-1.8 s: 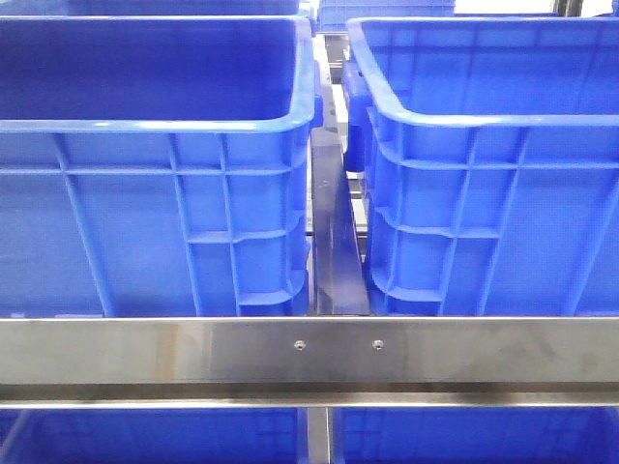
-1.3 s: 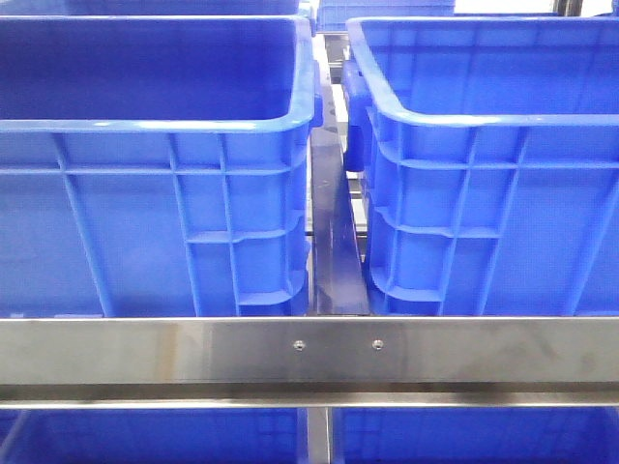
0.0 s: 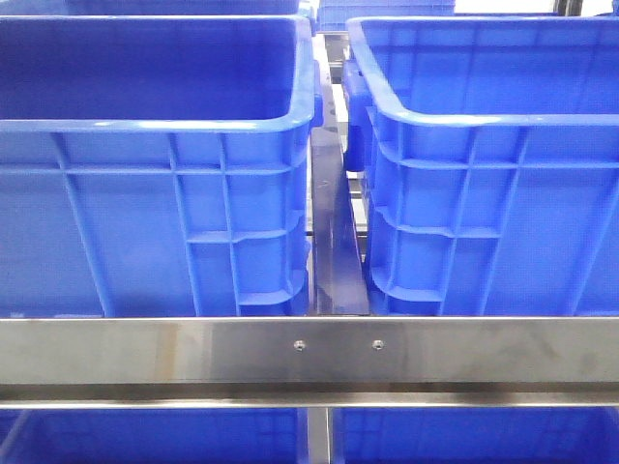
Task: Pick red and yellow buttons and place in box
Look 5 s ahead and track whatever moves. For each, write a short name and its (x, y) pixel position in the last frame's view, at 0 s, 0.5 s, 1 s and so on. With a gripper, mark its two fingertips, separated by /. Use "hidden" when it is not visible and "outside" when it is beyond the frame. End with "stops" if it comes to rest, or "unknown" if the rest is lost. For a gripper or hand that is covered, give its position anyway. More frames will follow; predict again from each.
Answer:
left gripper: outside outside outside (44, 101)/(124, 109) (67, 142)/(141, 148) (83, 165)/(150, 169) (89, 173)/(153, 177) (99, 180)/(150, 183) (112, 185)/(141, 188) (122, 102)/(152, 97) outside

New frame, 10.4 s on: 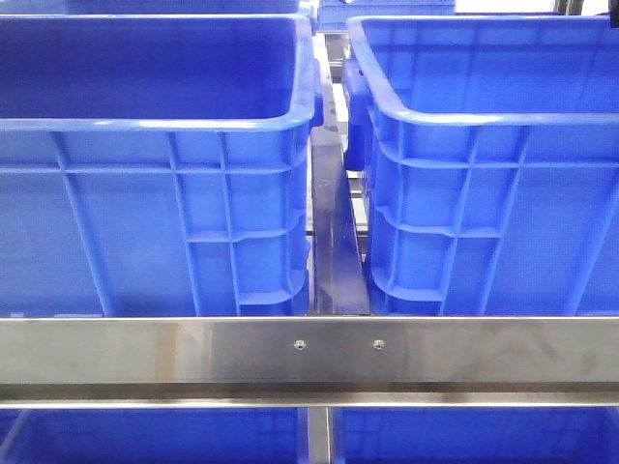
right gripper: outside outside outside outside outside (501, 121)/(527, 121) (493, 137)/(522, 135) (486, 113)/(547, 105) outside outside outside

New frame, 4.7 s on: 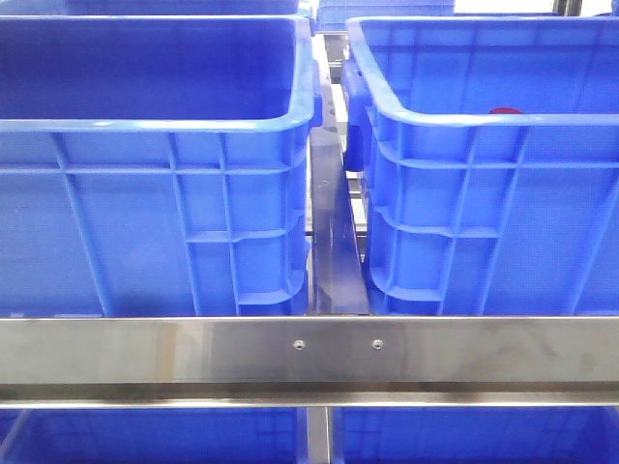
left gripper: outside outside outside outside outside (0, 108)/(26, 117) (0, 148)/(35, 155) (0, 176)/(35, 182) outside outside outside

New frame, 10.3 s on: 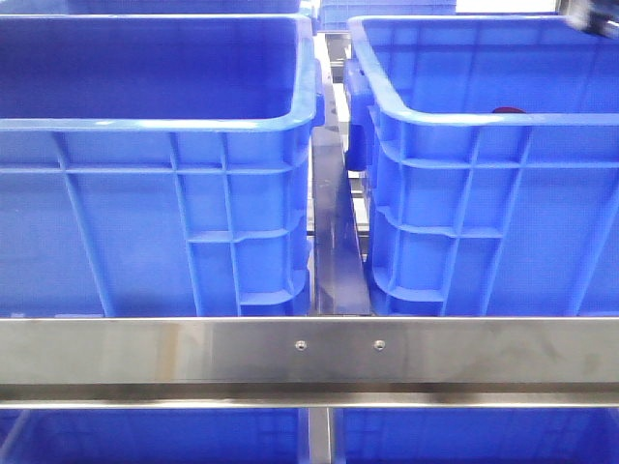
yellow push button: (593, 14) hidden hidden hidden (594, 116) stops
right gripper: (586, 8)/(615, 14) (600, 110)/(617, 114) (586, 104)/(617, 108) (572, 98)/(617, 102) (575, 61)/(617, 65) outside outside outside outside outside outside

